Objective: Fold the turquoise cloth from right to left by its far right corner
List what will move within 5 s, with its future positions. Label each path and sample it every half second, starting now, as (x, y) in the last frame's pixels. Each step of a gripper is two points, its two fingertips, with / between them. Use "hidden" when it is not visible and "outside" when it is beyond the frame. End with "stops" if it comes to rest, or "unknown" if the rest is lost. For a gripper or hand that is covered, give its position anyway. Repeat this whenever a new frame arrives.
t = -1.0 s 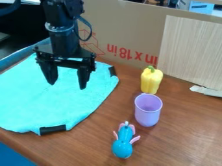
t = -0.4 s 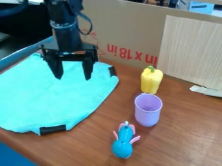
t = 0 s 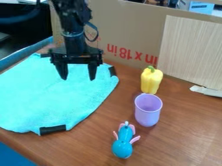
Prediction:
turquoise cloth: (49, 91) (49, 91) (49, 91) (49, 91) (49, 91) (48, 91) (46, 92) (39, 94) (33, 93) (27, 90) (22, 89)
black robot gripper: (65, 80)/(92, 80) (74, 73)/(99, 71) (83, 70)/(105, 68) (94, 73)/(115, 71) (100, 75)/(118, 74) (98, 73)/(109, 72) (94, 68)/(100, 67) (60, 69)/(67, 69) (38, 77)/(45, 77) outside outside

